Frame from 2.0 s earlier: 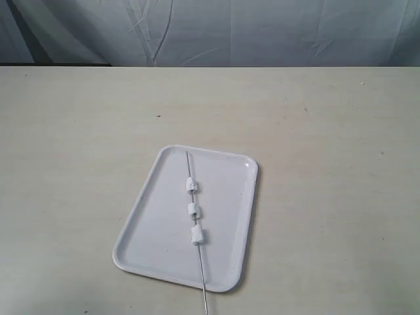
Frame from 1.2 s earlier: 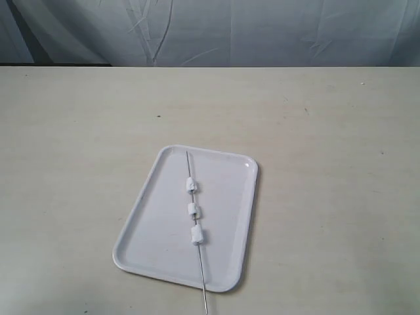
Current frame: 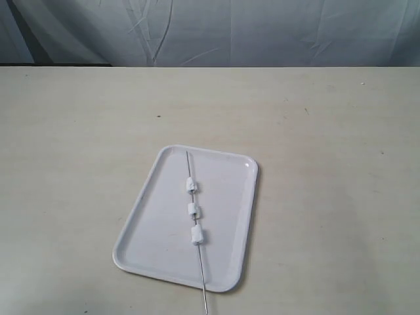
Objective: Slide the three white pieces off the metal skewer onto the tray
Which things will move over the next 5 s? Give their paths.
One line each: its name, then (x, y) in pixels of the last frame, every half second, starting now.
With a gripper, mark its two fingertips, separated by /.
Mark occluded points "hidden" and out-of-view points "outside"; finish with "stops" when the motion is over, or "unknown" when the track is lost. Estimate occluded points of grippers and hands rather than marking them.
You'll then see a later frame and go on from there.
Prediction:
metal skewer: (197, 233) (197, 233) (197, 233) (197, 233) (194, 233) (189, 233) (185, 230) (186, 221) (199, 221) (211, 222) (212, 223)
white piece: (191, 185) (191, 185) (191, 185) (191, 185) (186, 185) (177, 184) (169, 181) (165, 171) (170, 173) (176, 174) (178, 174)
white piece: (194, 210) (194, 210) (194, 210) (194, 210) (190, 210) (183, 211) (177, 209) (177, 200) (187, 200) (196, 201) (198, 201)
white piece: (197, 234) (197, 234) (197, 234) (197, 234) (194, 234) (189, 233) (184, 231) (186, 223) (199, 223) (213, 224) (213, 224)
robot's left gripper: outside outside outside outside outside outside outside outside outside outside (66, 176)/(66, 176)
robot's right gripper: outside (324, 118)/(324, 118) (205, 203)/(227, 199) (192, 262)/(212, 263) (188, 267)/(208, 267) (189, 273)/(191, 272) (192, 273)/(193, 273) (192, 254)/(193, 254) (211, 256)/(212, 255) (236, 261)/(237, 260) (236, 260)/(237, 260)

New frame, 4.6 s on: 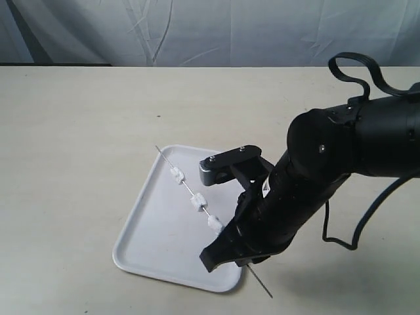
metal skewer: (214, 222) (212, 223) (210, 224) (206, 225) (199, 226) (191, 228) (182, 237) (172, 240) (168, 243) (189, 247) (216, 251)
white piece: (177, 175) (179, 174) (180, 173) (181, 172) (180, 172) (180, 171) (175, 182) (166, 183) (162, 184) (172, 182) (185, 179)
white piece: (198, 201) (197, 201) (197, 201) (195, 201) (191, 201) (187, 201) (178, 212) (169, 216) (166, 218) (186, 225) (213, 233)
white piece: (215, 224) (212, 224) (209, 223) (205, 223) (198, 224) (190, 226) hidden (169, 242) (168, 244) (190, 252) (217, 262)
robot's left gripper: outside (84, 181)/(84, 181) (102, 212)/(106, 204) (139, 203)/(149, 190) (159, 184)/(168, 172) (154, 187)/(165, 175) (164, 194)/(175, 175) (164, 193)/(174, 177) (164, 191)/(170, 181) (165, 184)/(170, 176) (168, 174)/(174, 164)
robot's right gripper: (236, 260)/(237, 260) (233, 260)/(234, 260) (228, 266)/(229, 265) (216, 263)/(217, 263) (188, 272)/(189, 272) (190, 269)/(192, 269) (182, 285)/(183, 285) (168, 291)/(169, 291) (165, 293)/(167, 293) (169, 309)/(170, 309) outside

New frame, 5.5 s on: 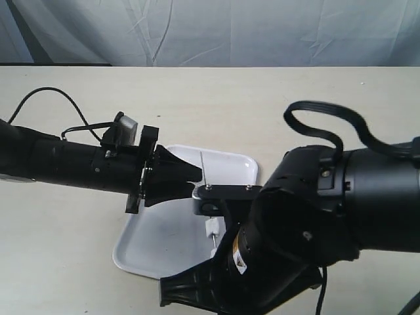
metal skewer: (215, 246) (213, 227) (214, 220) (204, 217) (200, 223) (198, 230) (200, 243) (202, 269) (205, 242) (200, 253) (198, 285)
white piece: (212, 227) (212, 205) (213, 194) (205, 186) (201, 195) (198, 200) (200, 196) hidden hidden hidden hidden
white piece: (217, 257) (214, 233) hidden hidden hidden hidden hidden hidden hidden hidden hidden
robot's left gripper: (197, 191)/(204, 174) (196, 198)/(204, 181) (206, 208)/(215, 191) (205, 212)/(213, 196) (204, 209)/(212, 196) (205, 206)/(211, 196) (205, 196)/(210, 187) (200, 190)/(206, 183) (202, 199)/(210, 187) (204, 196)/(209, 187) (198, 189)/(203, 182)
robot's right gripper: (220, 312)/(222, 312) (224, 273)/(226, 273) (203, 266)/(205, 266) (199, 263)/(200, 263) (194, 272)/(196, 272) (189, 275)/(190, 275) (200, 296)/(201, 296) outside (201, 298)/(203, 298) (192, 306)/(193, 306) outside

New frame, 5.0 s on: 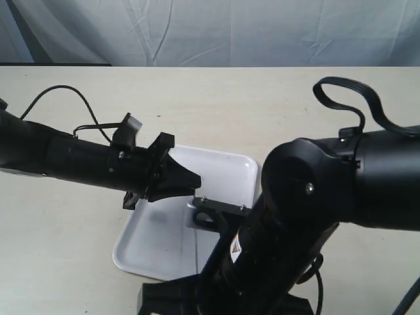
metal skewer: (198, 285) (223, 276) (214, 241) (200, 210) (197, 198) (194, 191) (209, 190) (213, 188) (209, 192) (206, 197) (203, 201)
robot's left gripper: (198, 189)/(203, 182) (179, 179)/(186, 168) (195, 204)/(203, 191) (197, 205)/(205, 192) (198, 205)/(205, 191) (207, 210)/(214, 197) (208, 210)/(215, 197) (209, 207)/(212, 202) (206, 202)/(210, 197) (209, 204)/(215, 192) (211, 203)/(214, 195)
robot's right gripper: outside outside (222, 303)/(224, 303) (187, 258)/(188, 258) (190, 230)/(192, 231) (185, 236)/(187, 236) (202, 231)/(203, 232) (203, 230)/(205, 231) (197, 252)/(199, 252) (223, 246)/(224, 246) (197, 243)/(198, 243)

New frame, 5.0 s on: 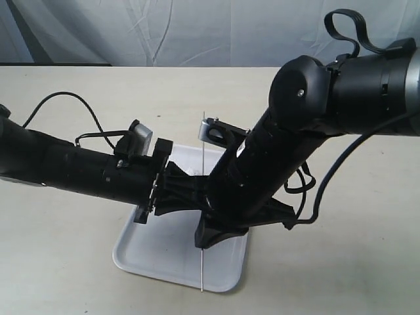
metal skewer: (203, 201) (200, 232) (192, 255) (221, 249) (229, 241) (214, 239) (211, 240) stops
white piece: hidden (196, 202) hidden (178, 190) (183, 194) stops
robot's left gripper: (211, 203)/(214, 195) (205, 202)/(209, 197) (186, 198)/(191, 193) (177, 189)/(183, 182) (181, 190)/(189, 178) (177, 182)/(180, 179) (166, 156)/(166, 156) (47, 92)/(47, 92) outside outside outside
robot's right gripper: (197, 243)/(198, 243) (199, 281)/(201, 281) outside outside (248, 300)/(249, 300) (212, 288)/(234, 286) (244, 243)/(245, 243) (317, 166)/(317, 166) (407, 80)/(407, 80) outside outside

